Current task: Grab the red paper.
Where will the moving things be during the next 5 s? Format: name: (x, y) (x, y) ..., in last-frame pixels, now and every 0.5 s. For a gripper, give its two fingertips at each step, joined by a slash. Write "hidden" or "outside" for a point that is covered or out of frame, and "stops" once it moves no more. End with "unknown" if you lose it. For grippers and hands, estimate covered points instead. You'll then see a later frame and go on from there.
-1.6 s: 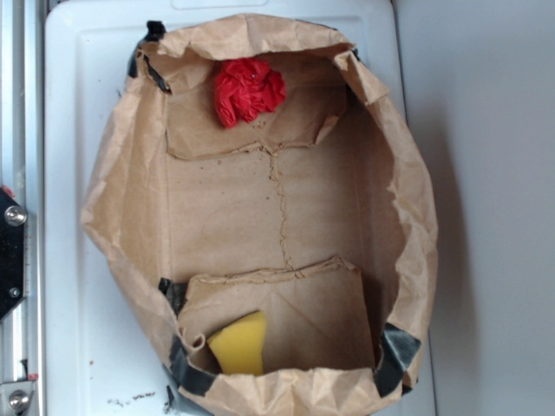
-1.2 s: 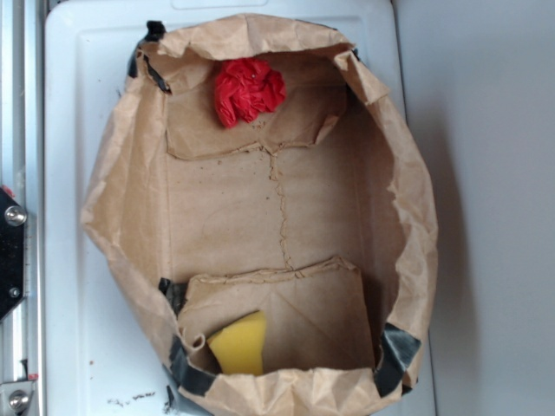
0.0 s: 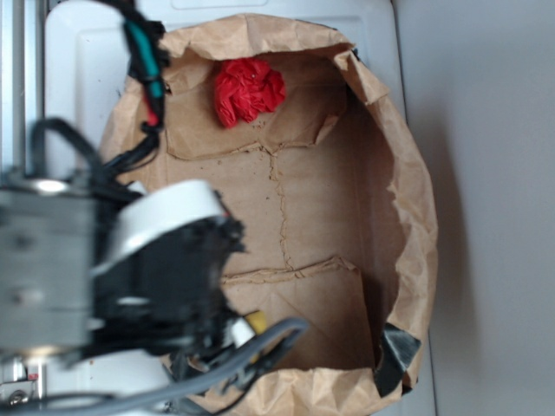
robot's right gripper: (207, 211)/(263, 301) (249, 169)/(316, 243) (264, 126)/(335, 195) (279, 106)/(348, 171) (284, 93)/(353, 160) (284, 93)/(353, 160) (279, 80)/(351, 138) (258, 74)/(337, 111) (247, 83)/(329, 101) (270, 69)/(349, 81) (282, 59)/(361, 67)

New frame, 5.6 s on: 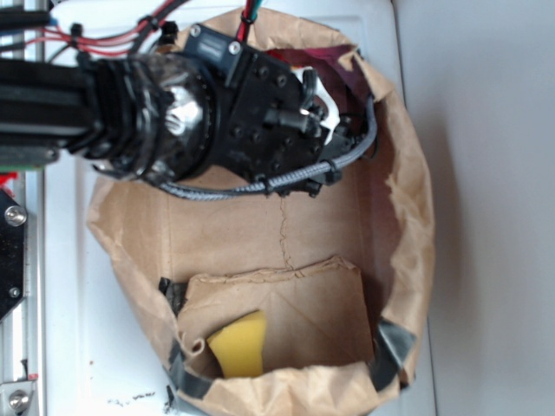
robot's right gripper: (273, 62)/(348, 73) (245, 63)/(326, 80) (236, 56)/(318, 75) (243, 49)/(324, 66) (216, 46)/(298, 67) (216, 42)/(299, 61) (223, 44)/(301, 62) (229, 48)/(301, 67) (241, 60)/(284, 71) (250, 55)/(284, 67) (244, 66)/(268, 86)

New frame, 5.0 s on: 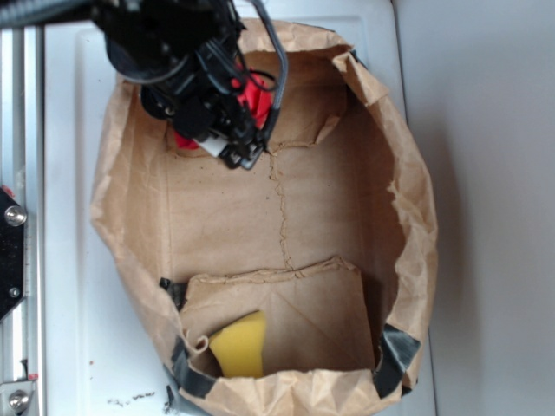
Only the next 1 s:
crumpled red paper: (223, 109) (235, 114) (226, 154)
robot's right gripper: (244, 66)/(268, 86) (263, 79)/(279, 105) (242, 139)/(258, 169)

